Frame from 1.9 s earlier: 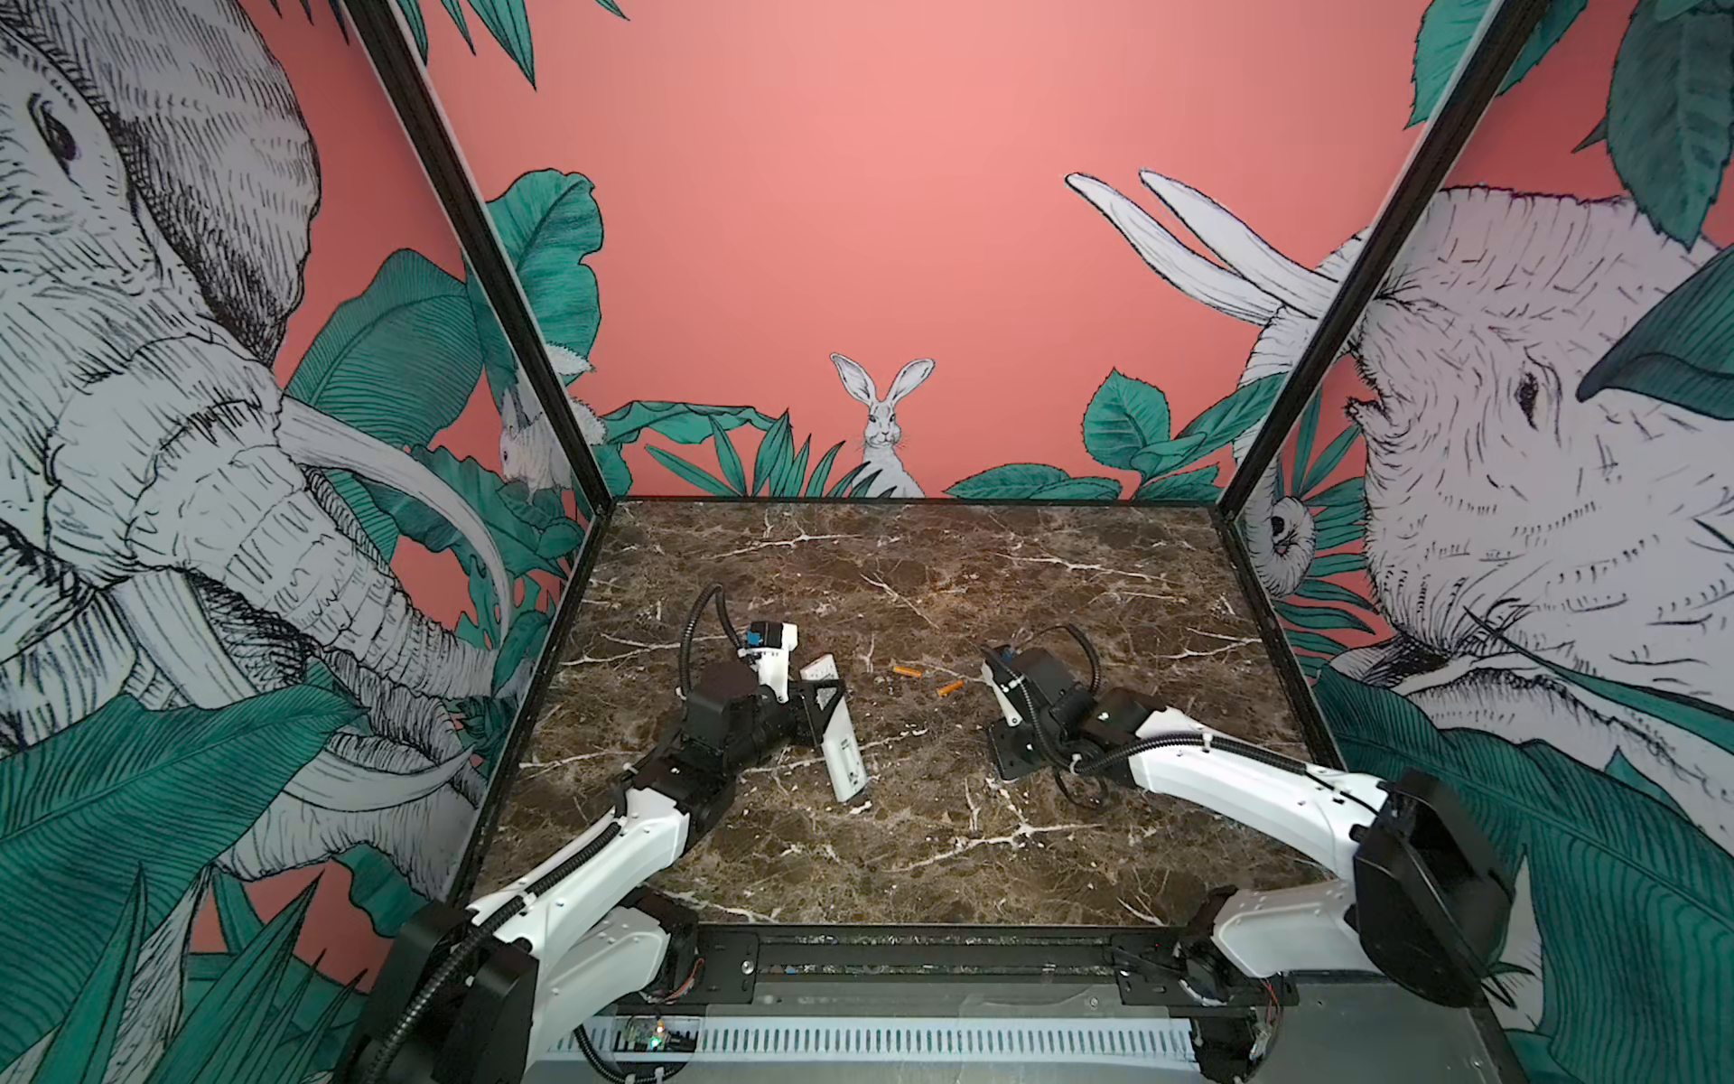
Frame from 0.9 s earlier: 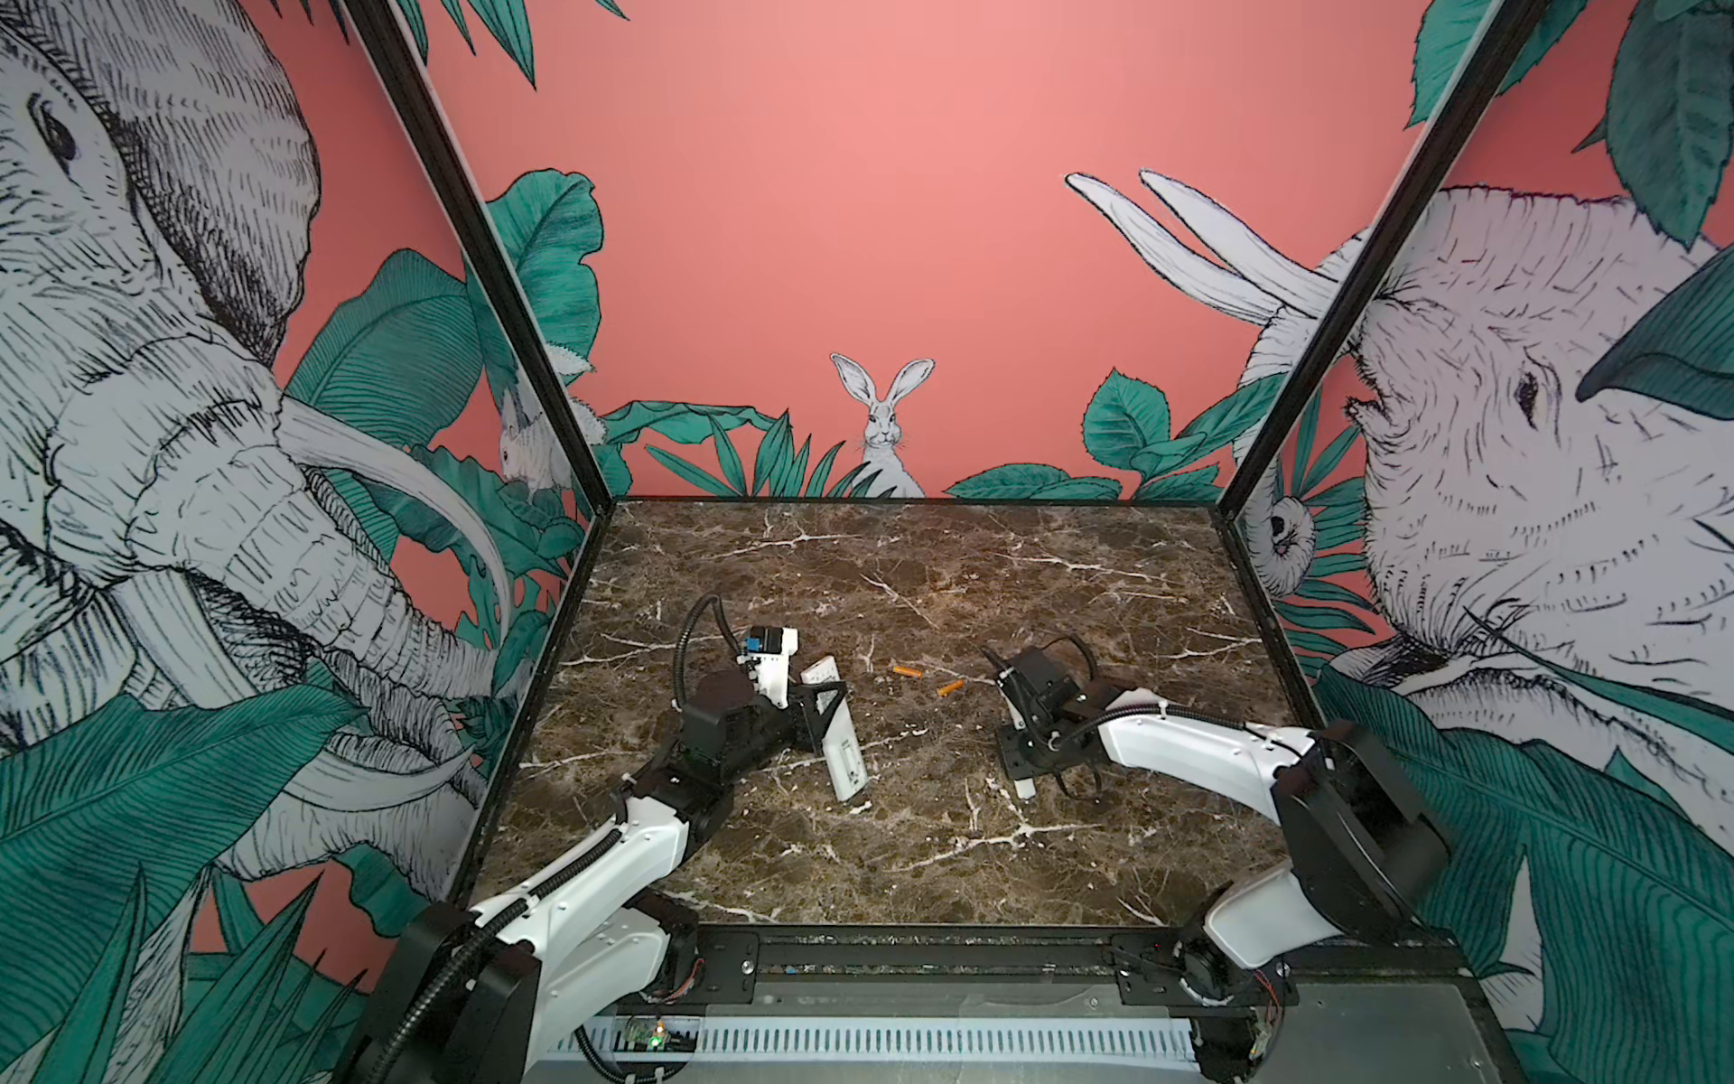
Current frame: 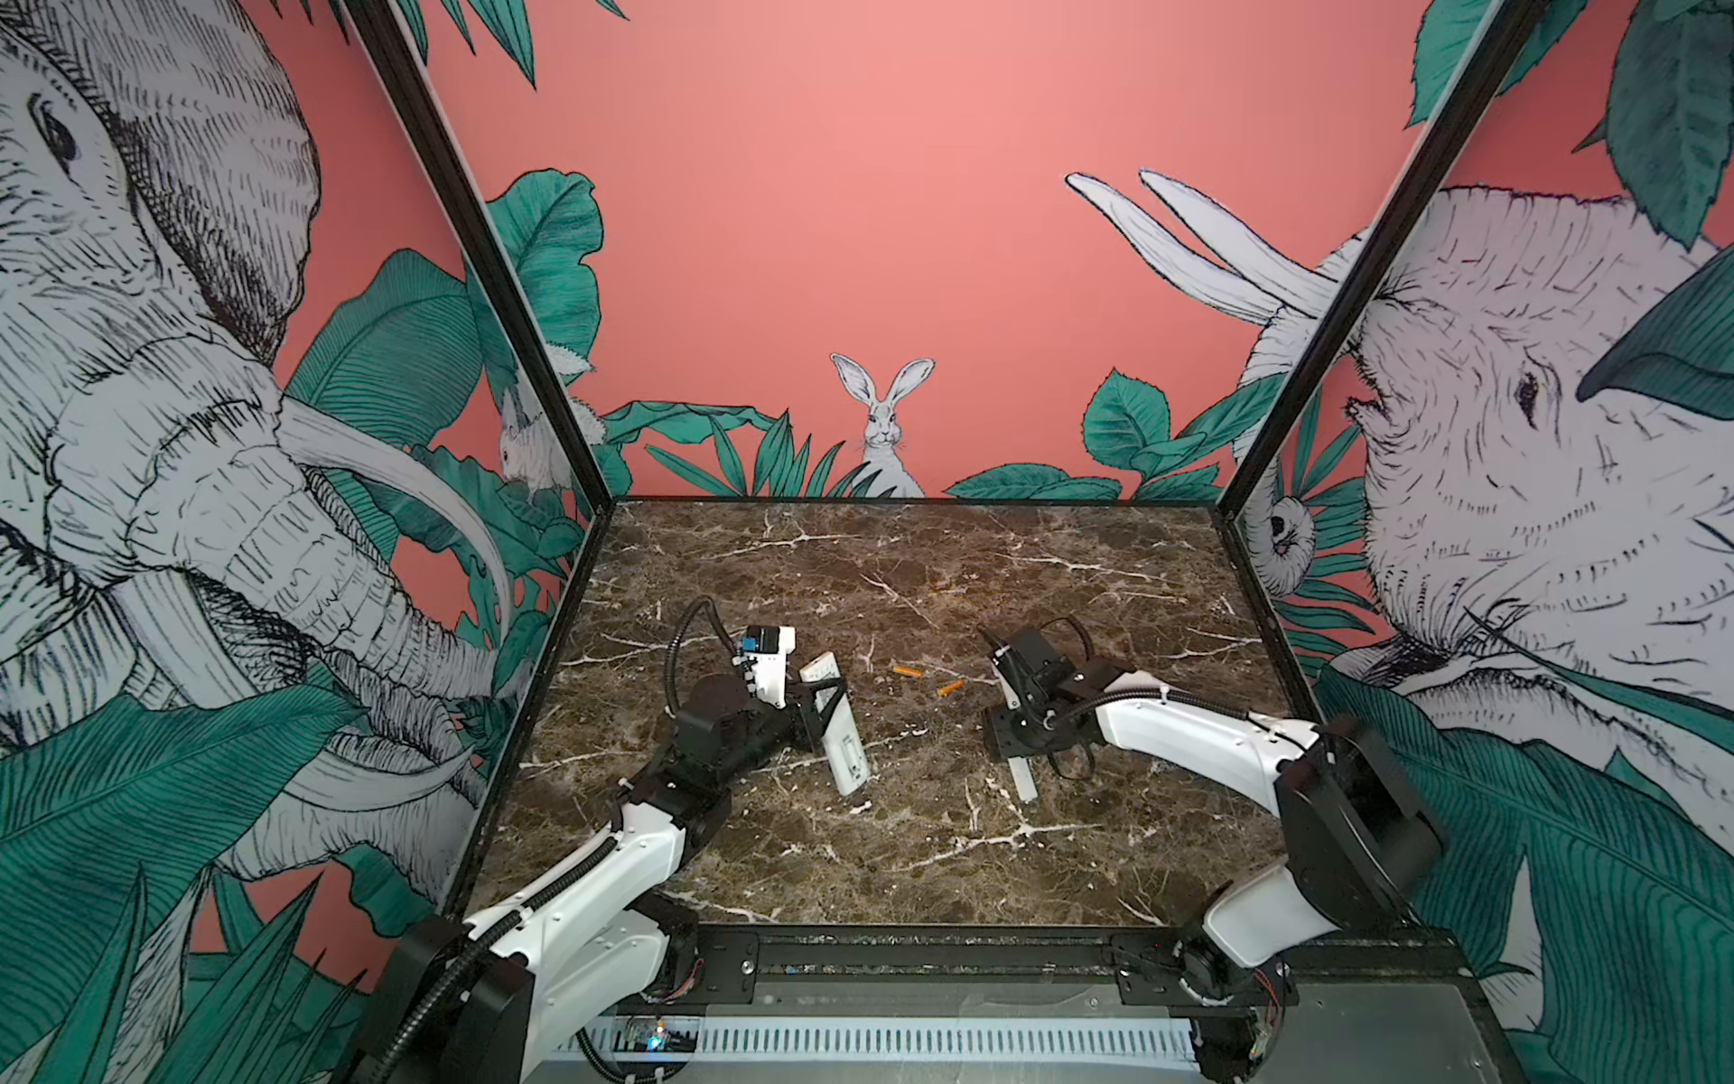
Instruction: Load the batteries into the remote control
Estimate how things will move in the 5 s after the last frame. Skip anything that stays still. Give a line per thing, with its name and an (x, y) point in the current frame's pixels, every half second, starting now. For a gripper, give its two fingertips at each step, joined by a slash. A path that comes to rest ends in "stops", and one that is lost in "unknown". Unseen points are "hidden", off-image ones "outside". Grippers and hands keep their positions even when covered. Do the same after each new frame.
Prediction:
robot's right gripper: (987, 740)/(1026, 736) (944, 708)/(997, 713) (936, 690)/(991, 701) (933, 675)/(987, 685) (926, 666)/(973, 674) (932, 675)/(972, 682) (942, 682)/(967, 686) (945, 685)/(957, 686) (955, 693)/(958, 693) (958, 738)/(961, 738) (962, 776)/(965, 775)

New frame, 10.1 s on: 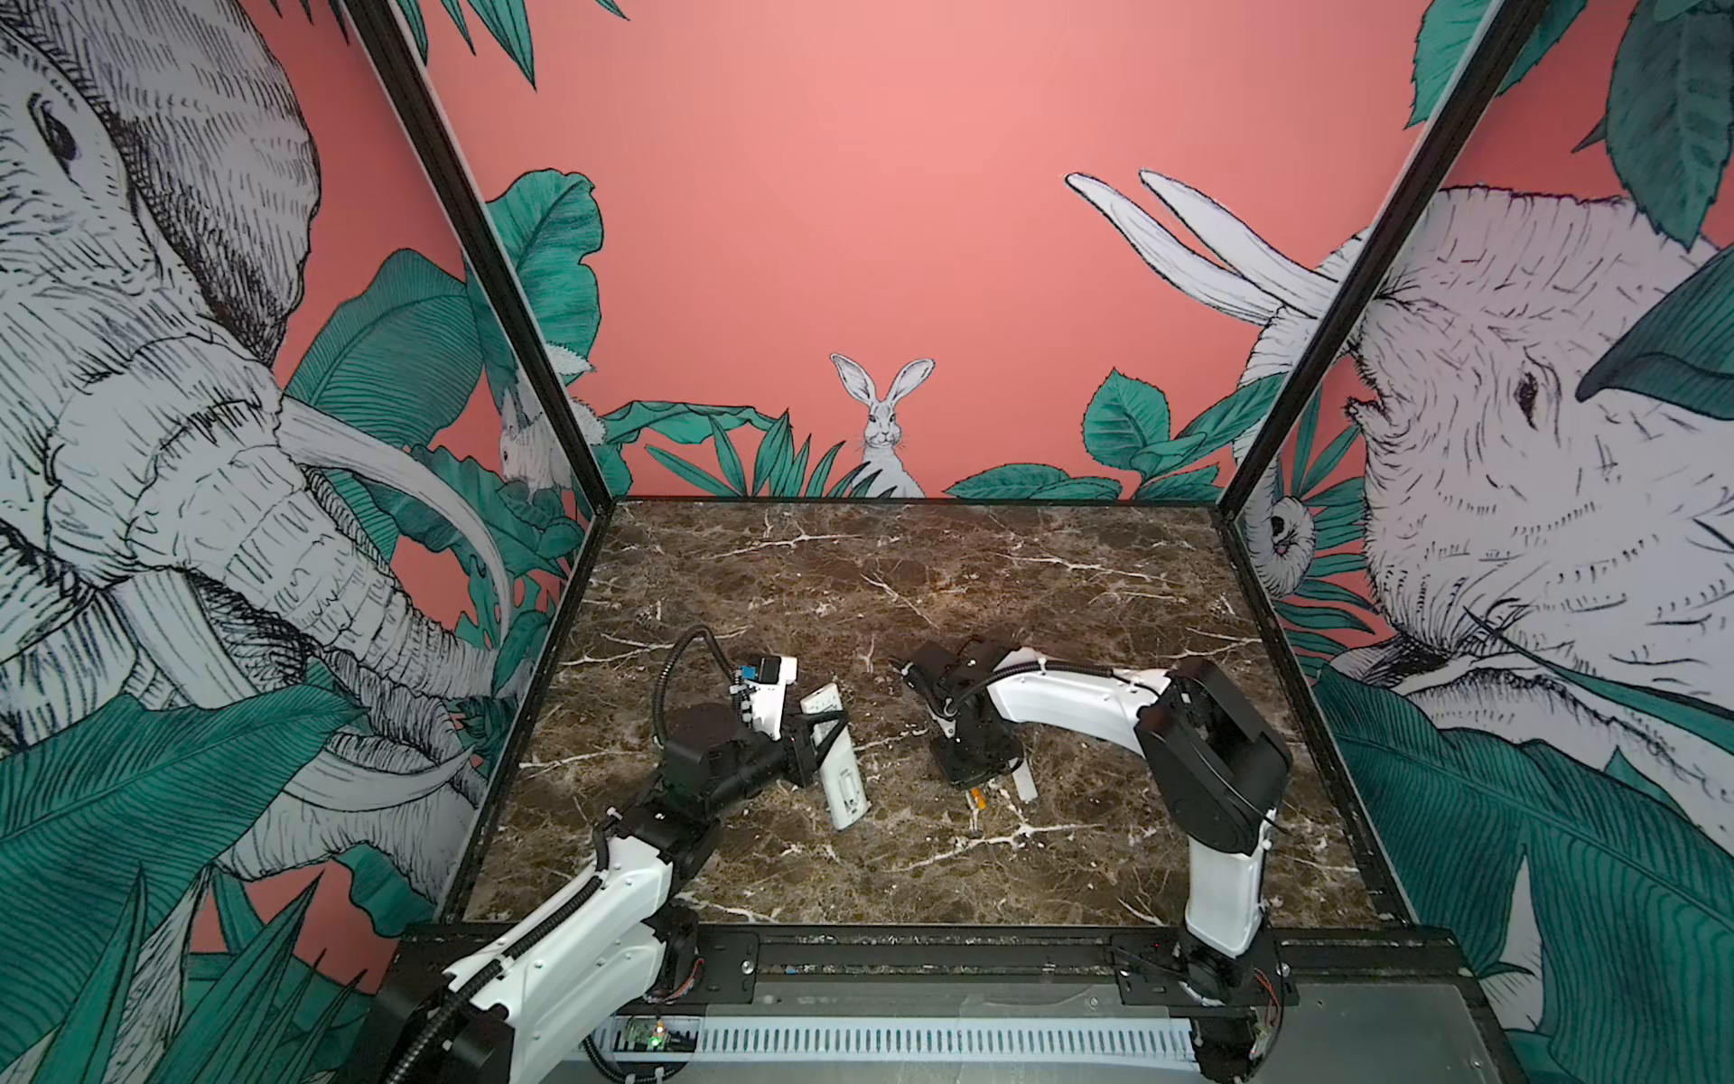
white remote control: (835, 756) (835, 756) (837, 756) (844, 743) (851, 733) (857, 727) stops
orange battery: (975, 799) (977, 796) (973, 789) hidden hidden (881, 754) stops
robot's left gripper: (840, 715)/(847, 718) (840, 715)/(847, 718) (840, 716)/(847, 718) (843, 700)/(850, 701) (855, 692)/(861, 692) (859, 683)/(864, 683) stops
robot's right gripper: (965, 782)/(973, 779) (967, 781)/(970, 779) (959, 769)/(962, 768) (922, 754)/(925, 752) (890, 747)/(893, 745) (866, 737)/(868, 734) (871, 740)/(873, 737) stops

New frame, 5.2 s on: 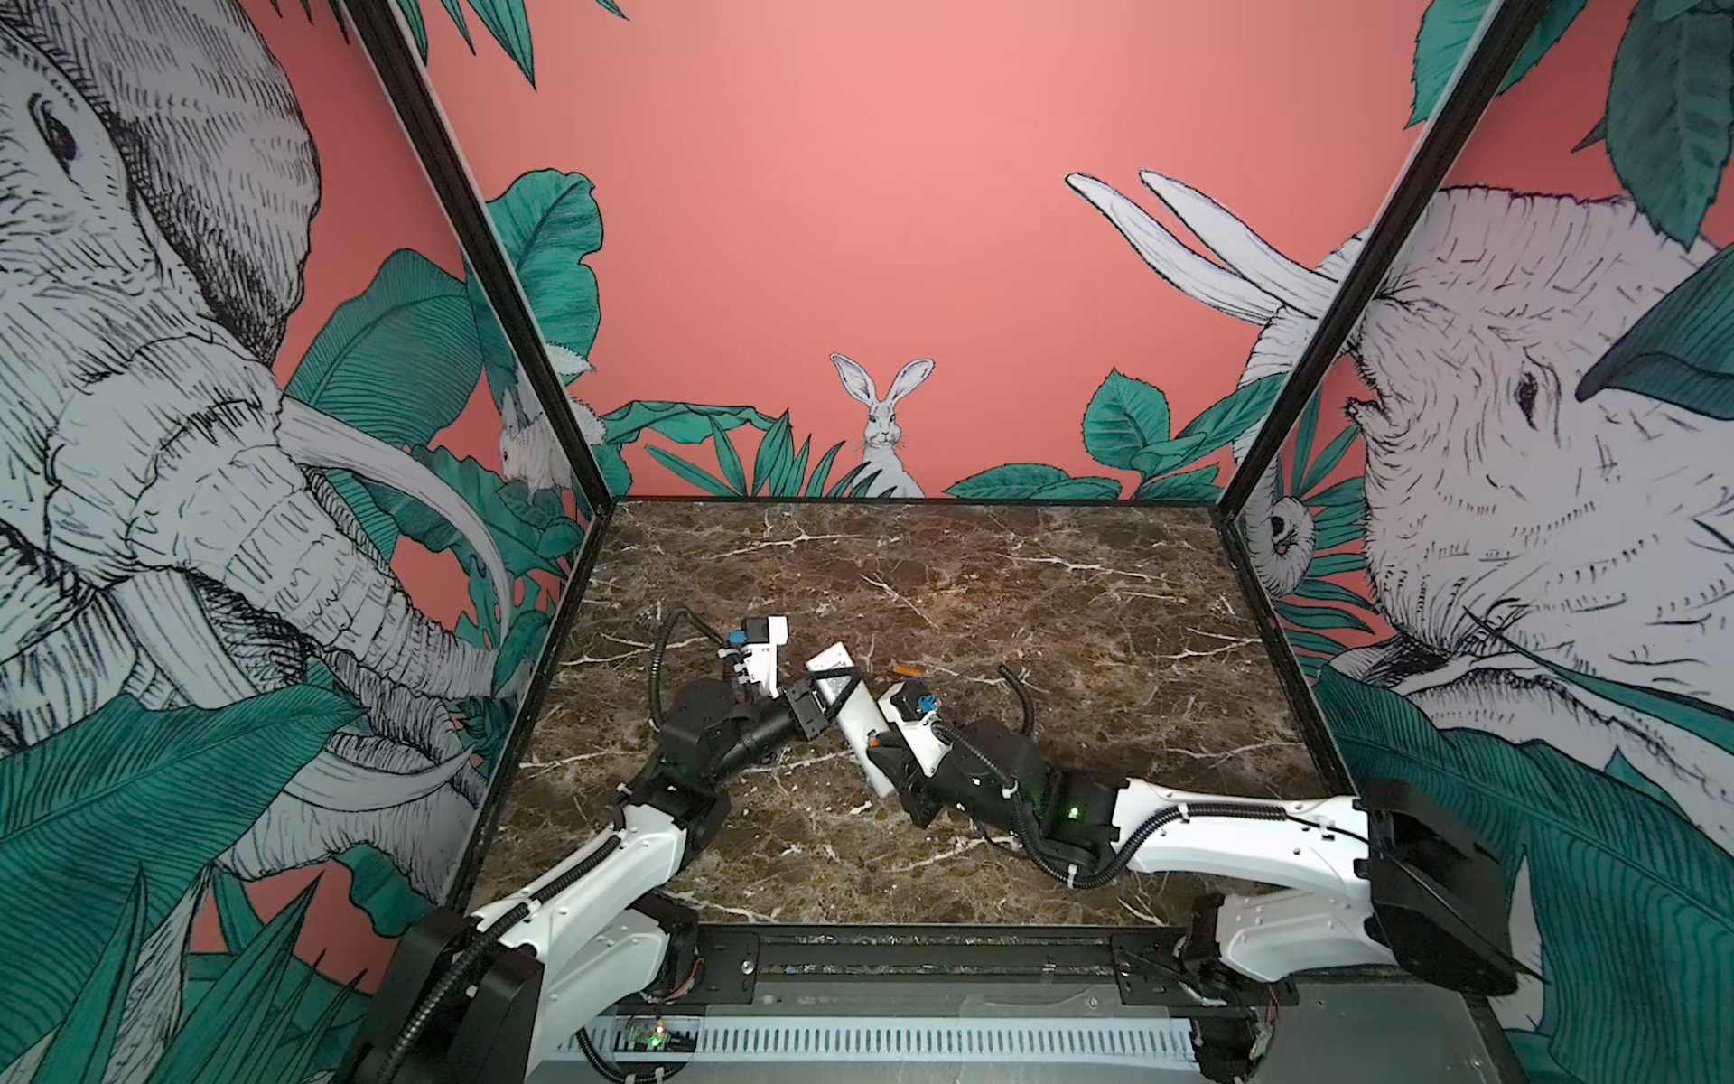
robot's right gripper: (868, 754)/(878, 743) (867, 759)/(884, 741) (879, 773)/(896, 749) (902, 774)/(912, 745) (892, 790)/(899, 738) (886, 782)/(887, 752) (876, 782)/(876, 757) stops

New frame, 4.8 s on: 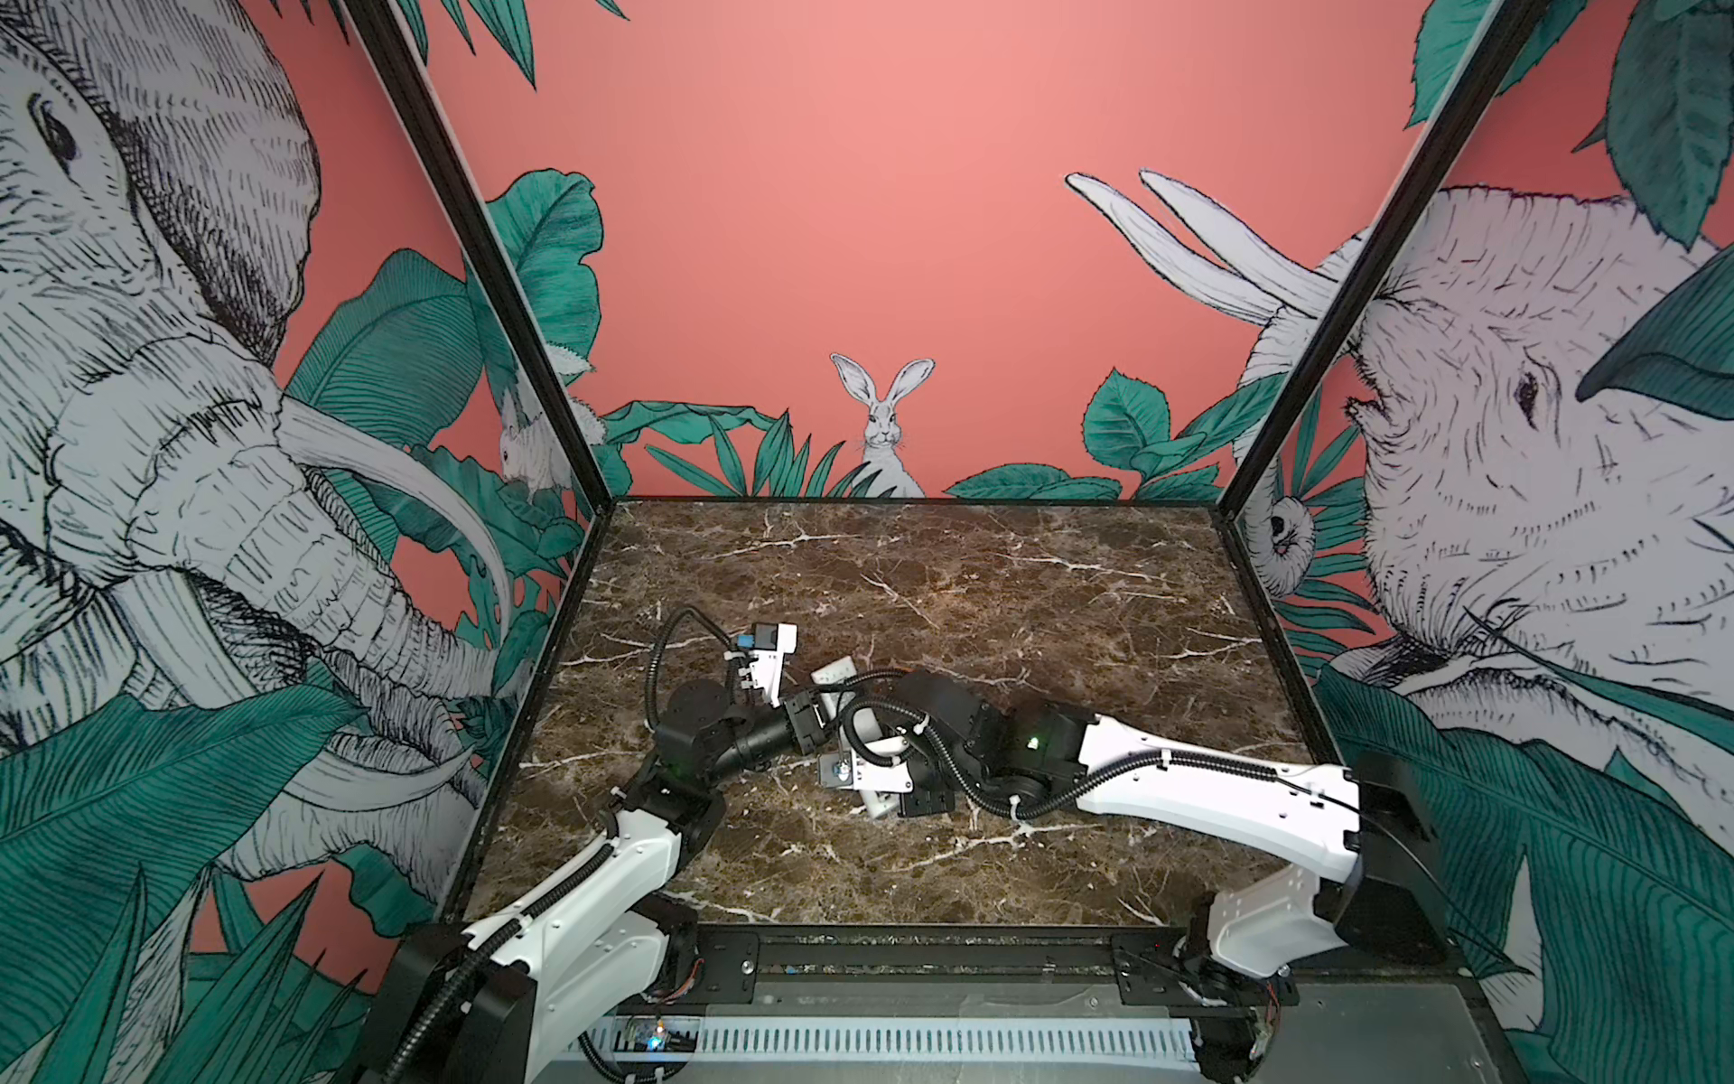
robot's left gripper: (862, 692)/(866, 692) (860, 693)/(864, 693) (860, 693)/(864, 693) (855, 690)/(859, 690) (840, 692)/(844, 692) (826, 690)/(831, 689) stops
robot's right gripper: (871, 773)/(871, 763) (871, 773)/(870, 766) (872, 776)/(871, 769) (875, 790)/(874, 757) (884, 760)/(891, 719) (892, 724)/(917, 670) (893, 707)/(922, 664) (890, 689)/(919, 654) stops

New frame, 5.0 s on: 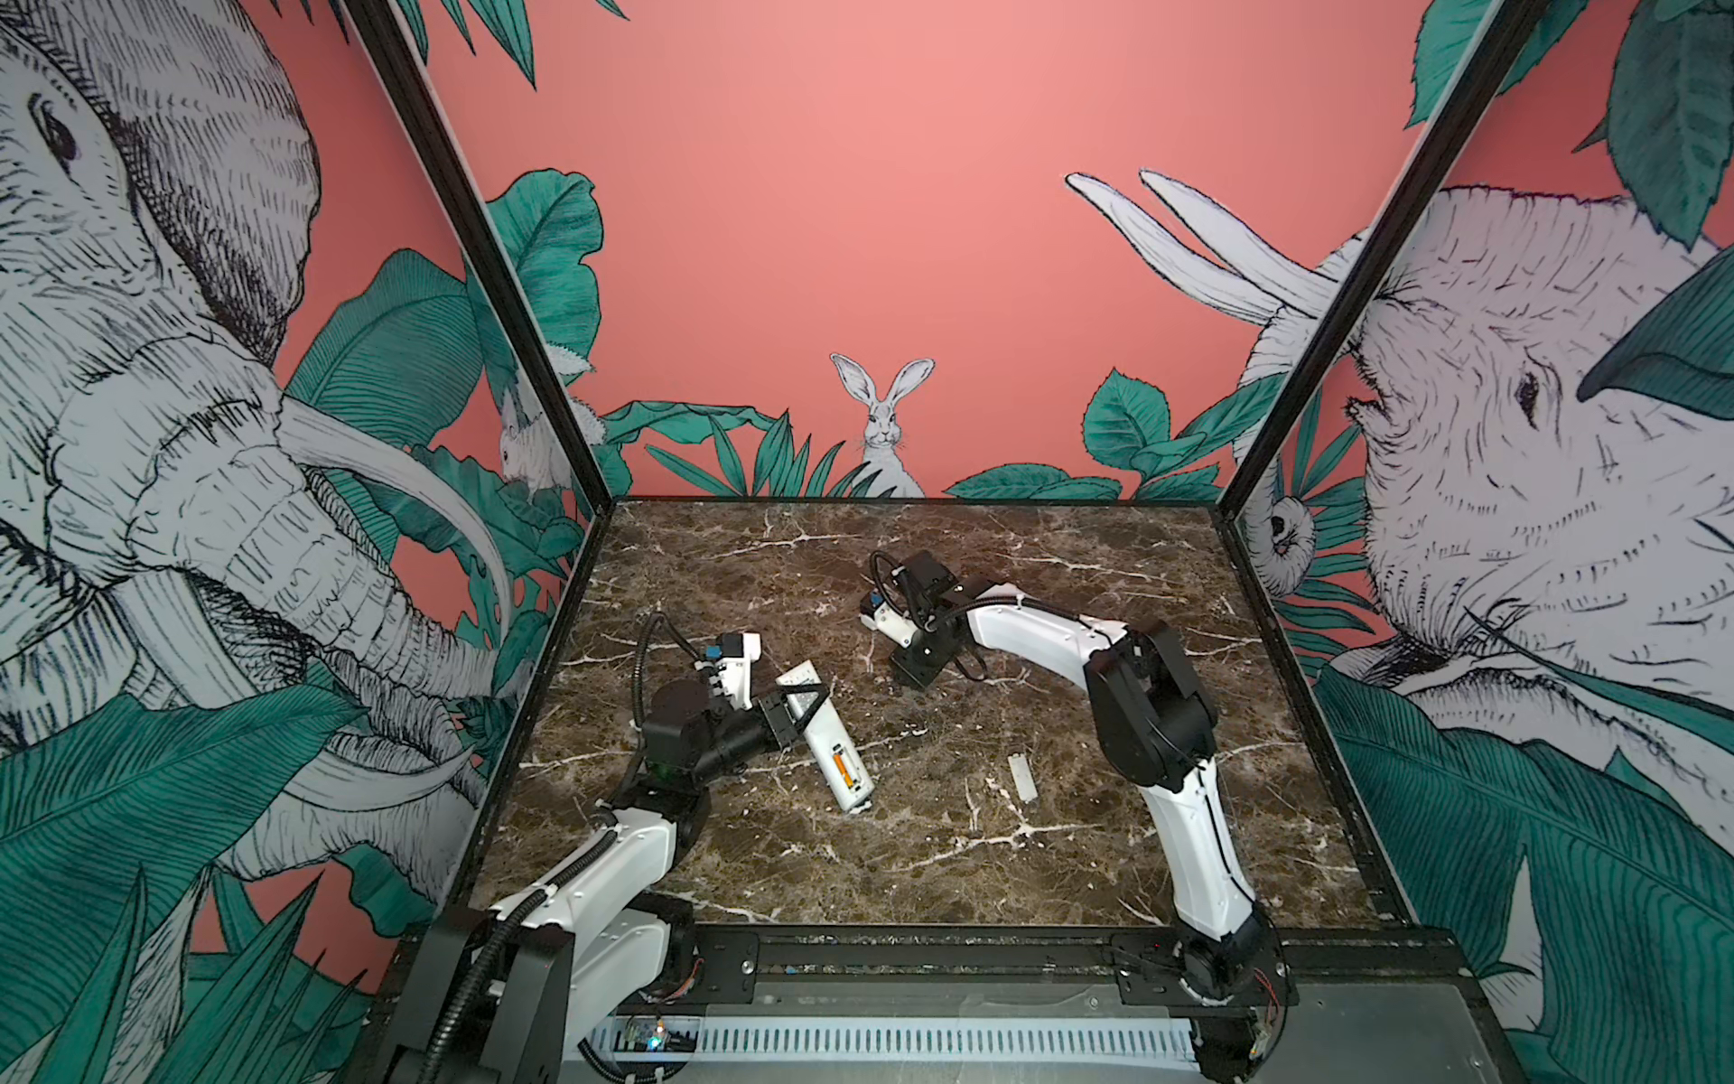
robot's right gripper: (897, 679)/(912, 663) (900, 679)/(911, 667) (904, 679)/(911, 670) (907, 677)/(911, 673) (913, 685)/(915, 682) (908, 691)/(910, 688) (901, 712)/(904, 710) (890, 723)/(892, 721) (881, 738)/(883, 736) (874, 750)/(876, 747) (867, 760)/(869, 757)

